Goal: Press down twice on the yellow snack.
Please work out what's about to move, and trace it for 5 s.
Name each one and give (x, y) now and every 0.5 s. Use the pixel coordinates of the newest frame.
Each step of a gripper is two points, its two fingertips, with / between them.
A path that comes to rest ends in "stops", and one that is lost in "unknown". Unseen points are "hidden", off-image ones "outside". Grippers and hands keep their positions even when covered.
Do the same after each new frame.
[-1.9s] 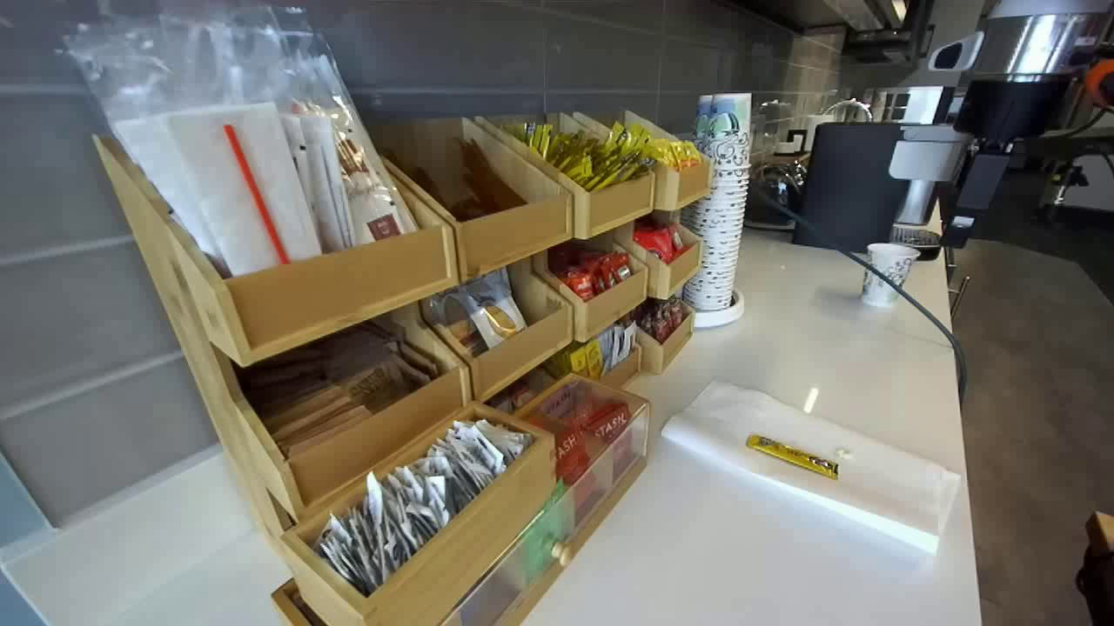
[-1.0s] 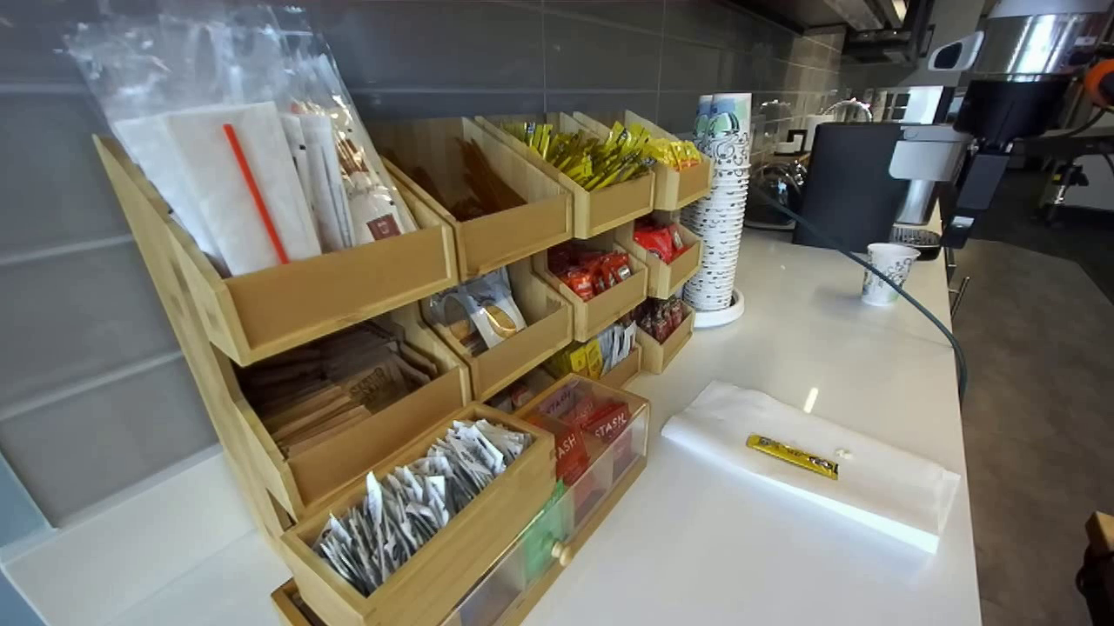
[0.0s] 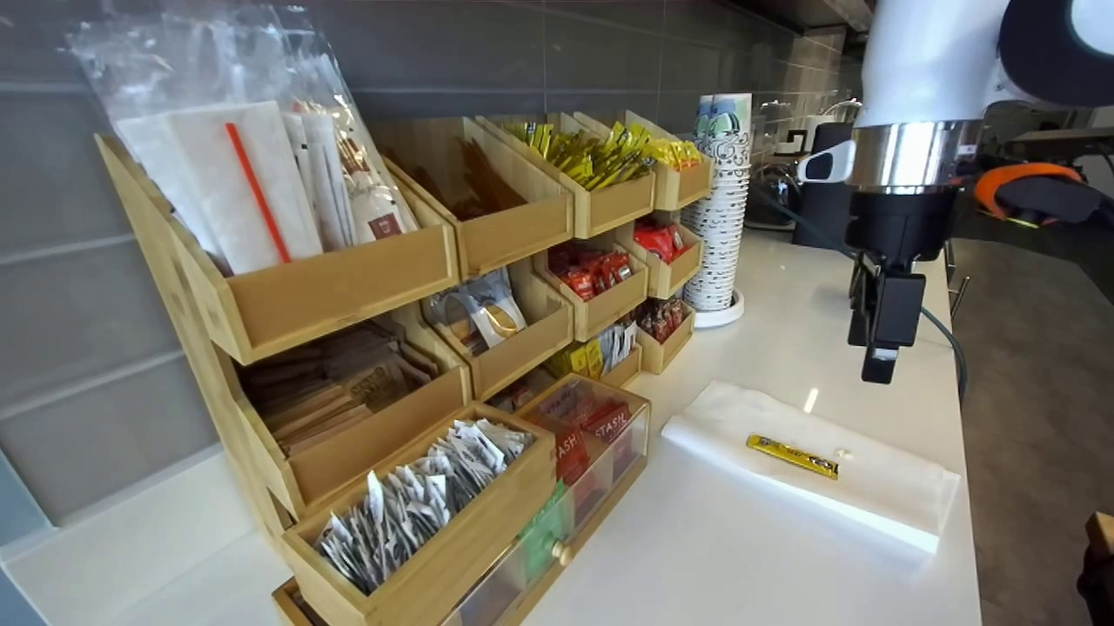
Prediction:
gripper: (861, 344)/(874, 378) (860, 346)/(873, 381) (847, 363)/(843, 400) (825, 387)/(814, 420) (793, 418)/(788, 430) (781, 431)/(781, 431) (780, 438)/(780, 438) (779, 442)/(779, 443) (778, 444)/(778, 444) stops

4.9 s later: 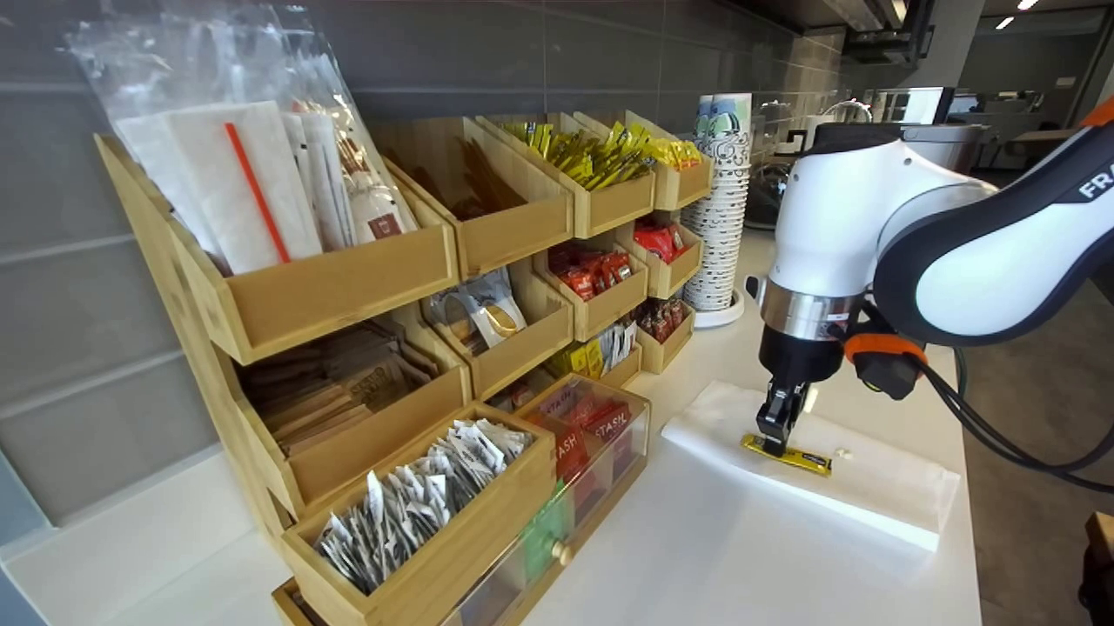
gripper: (775, 450)/(775, 450) (776, 452)/(776, 452) (777, 452)/(776, 452) (777, 451)/(776, 452) (774, 443)/(774, 444) (780, 427)/(780, 427) (797, 441)/(797, 442) (811, 454)/(811, 455) (806, 452)/(806, 452) (798, 451)/(798, 451) (795, 453)/(795, 454)

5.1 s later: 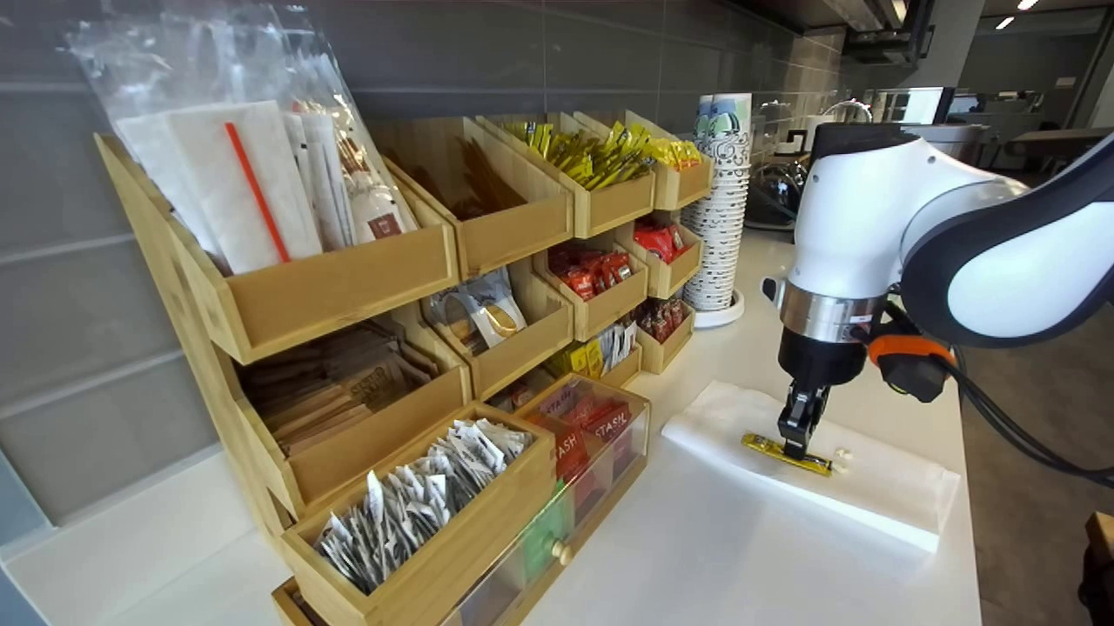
gripper: (795, 453)/(795, 454) (795, 456)/(795, 456) (796, 456)/(795, 456) (795, 455)/(795, 456) (795, 453)/(795, 453) (793, 442)/(792, 443) (805, 420)/(794, 440) (826, 394)/(805, 435) (837, 382)/(817, 423) (845, 376)/(823, 414) (845, 377)/(822, 415)

